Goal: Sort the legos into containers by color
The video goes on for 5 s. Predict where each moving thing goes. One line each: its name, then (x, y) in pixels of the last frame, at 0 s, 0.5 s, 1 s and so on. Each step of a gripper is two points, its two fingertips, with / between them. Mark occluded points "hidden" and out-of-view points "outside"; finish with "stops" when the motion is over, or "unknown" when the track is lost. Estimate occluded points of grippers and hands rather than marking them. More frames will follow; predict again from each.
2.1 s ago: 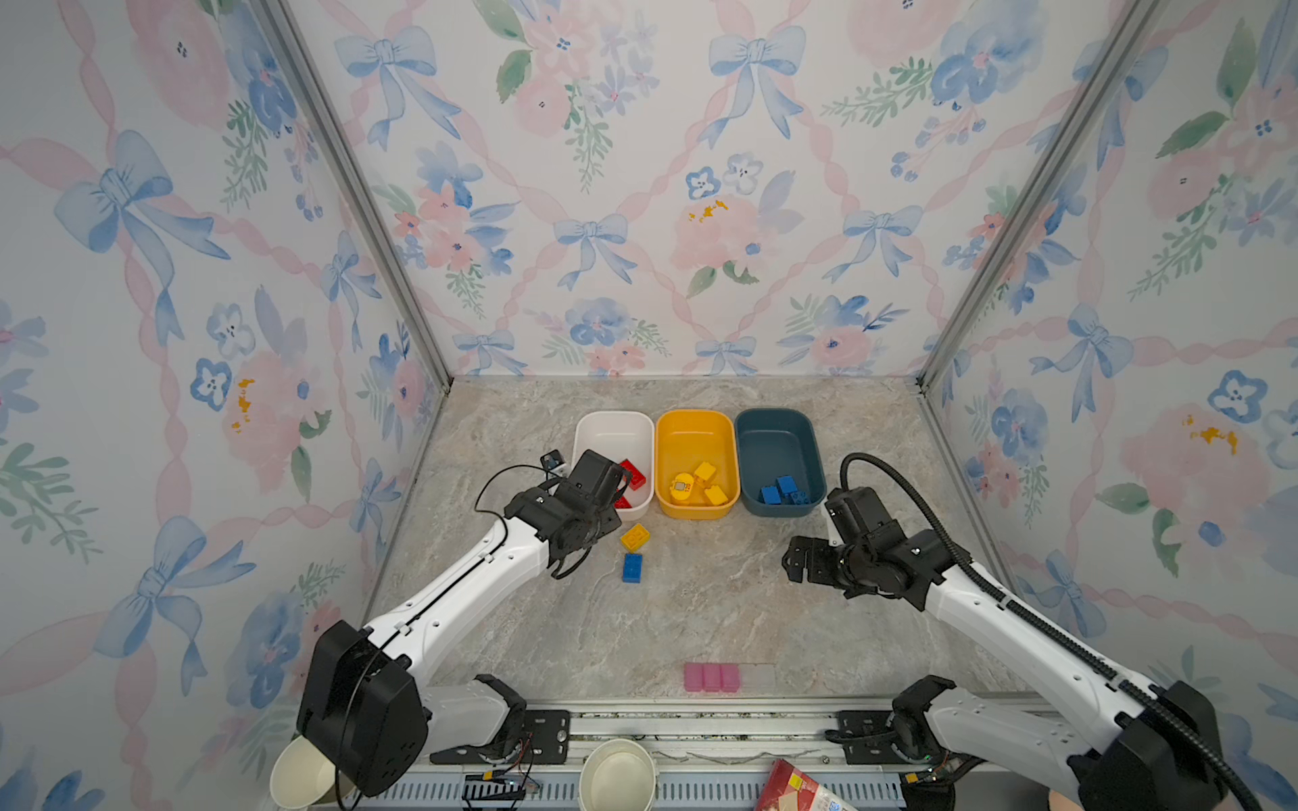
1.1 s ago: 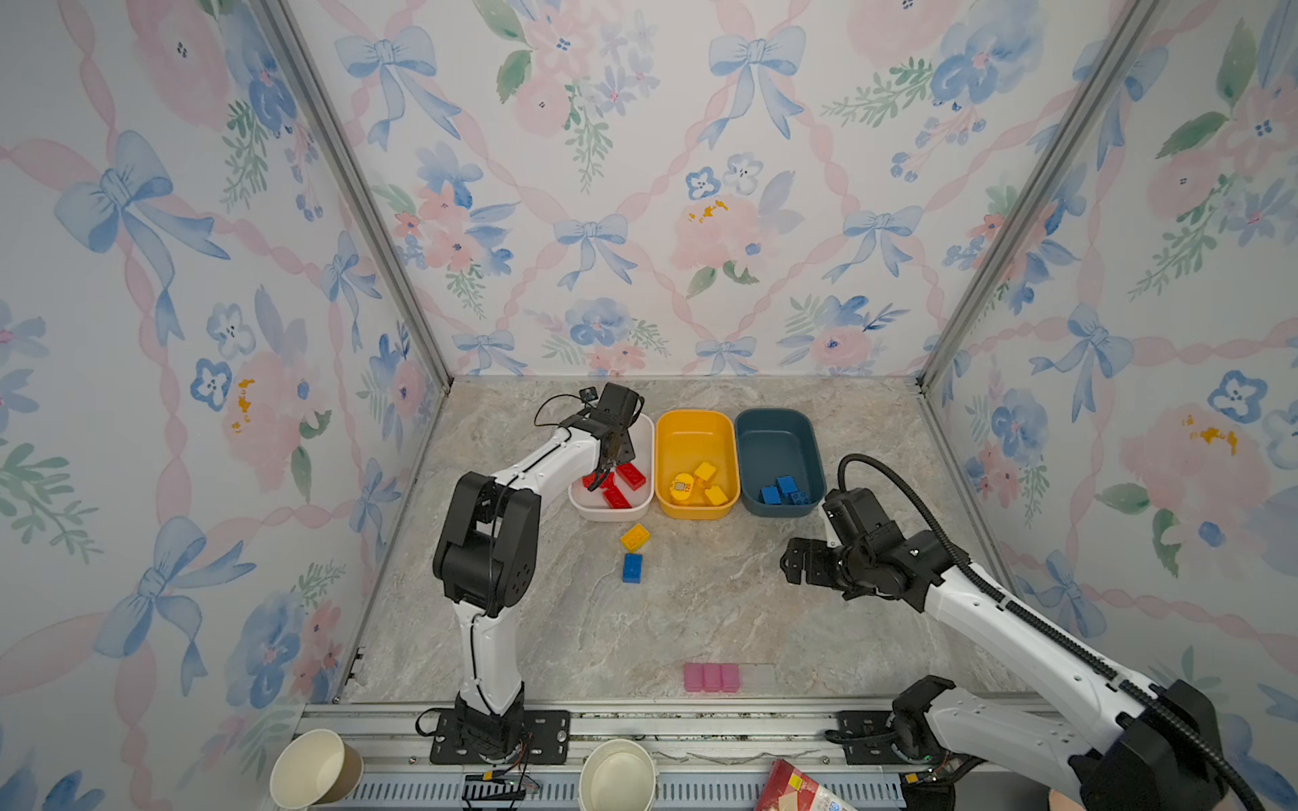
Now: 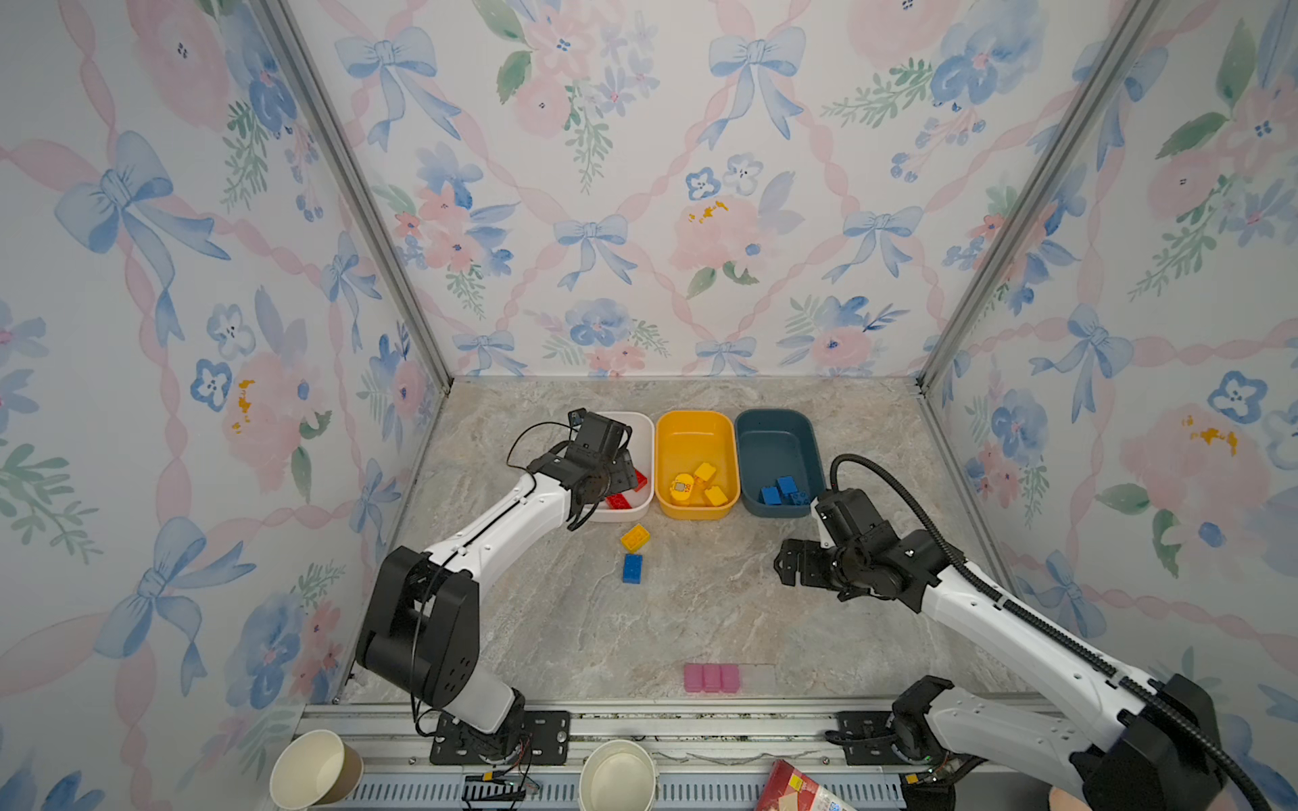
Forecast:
robot's left gripper: (585, 483)/(626, 470) (604, 530)/(651, 520) (608, 544)/(656, 532) (611, 549)/(655, 537) (614, 553)/(655, 540) (617, 550)/(653, 537) (624, 544)/(653, 533) (629, 544)/(654, 535) (635, 541)/(659, 533) (657, 501)/(681, 494) (677, 473)/(699, 469)

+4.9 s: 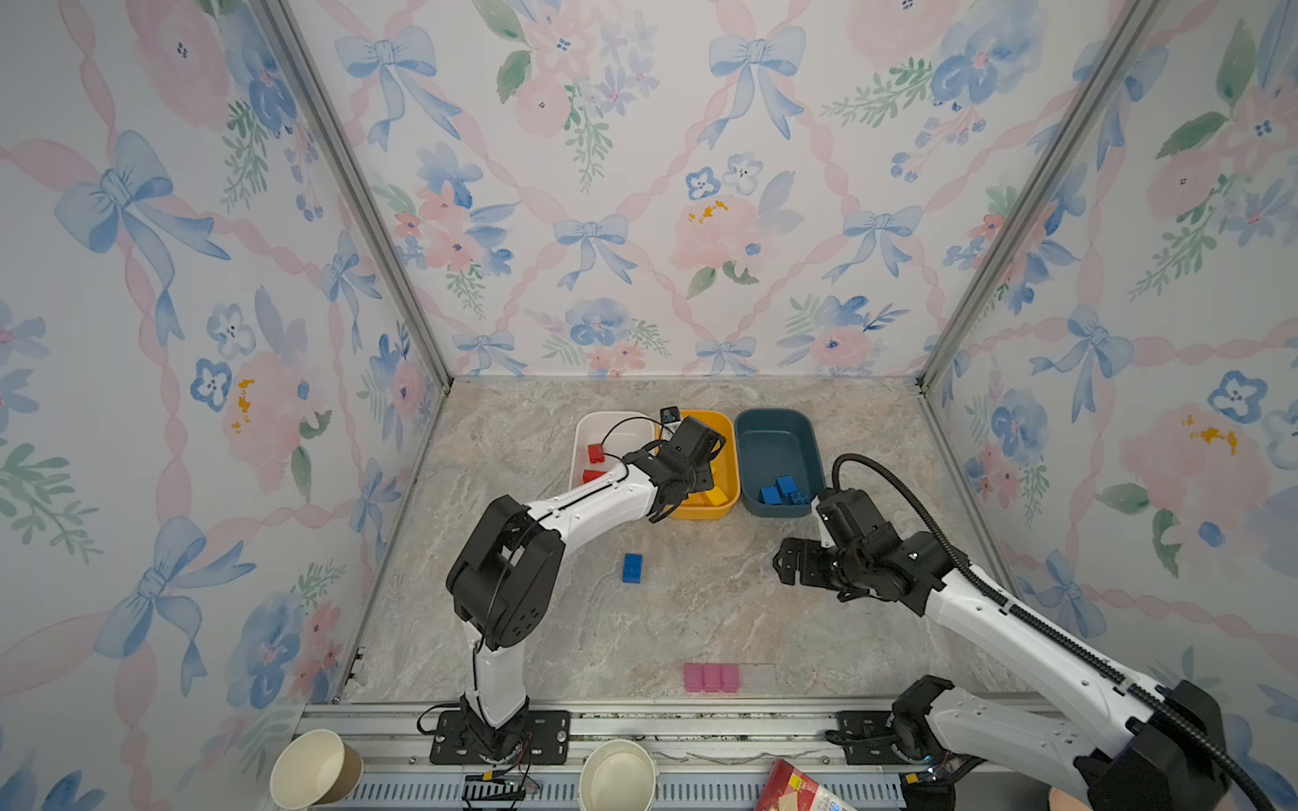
robot's left gripper: (679, 474)/(701, 469) (668, 466)/(699, 460) (663, 474)/(700, 468) (646, 499)/(688, 496) (618, 536)/(663, 537) (618, 555)/(654, 557) (620, 564)/(648, 566) (625, 565)/(642, 567) (626, 565)/(641, 566) (670, 530)/(686, 531) (736, 481)/(752, 483)

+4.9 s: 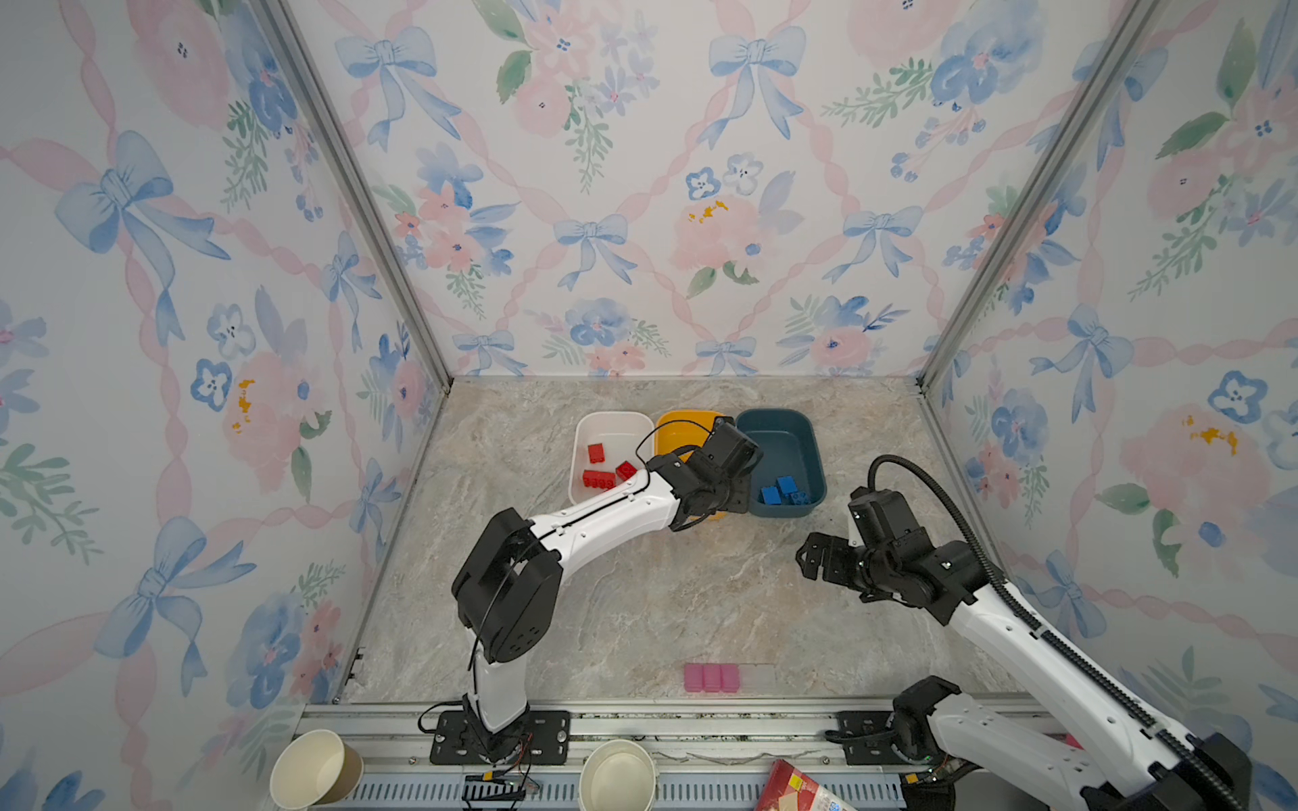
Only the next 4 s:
robot's left gripper: (725, 490)/(740, 491) (765, 469)/(780, 470) (762, 475)/(785, 478) (755, 470)/(787, 475) (712, 464)/(760, 474) (607, 473)/(660, 476) (541, 487)/(595, 485) (508, 499)/(562, 494) (496, 493)/(550, 487)
robot's right gripper: (798, 556)/(848, 569) (801, 556)/(851, 570) (803, 557)/(853, 572) (803, 557)/(853, 572) (806, 551)/(856, 564) (820, 515)/(871, 526) (831, 487)/(883, 490) stops

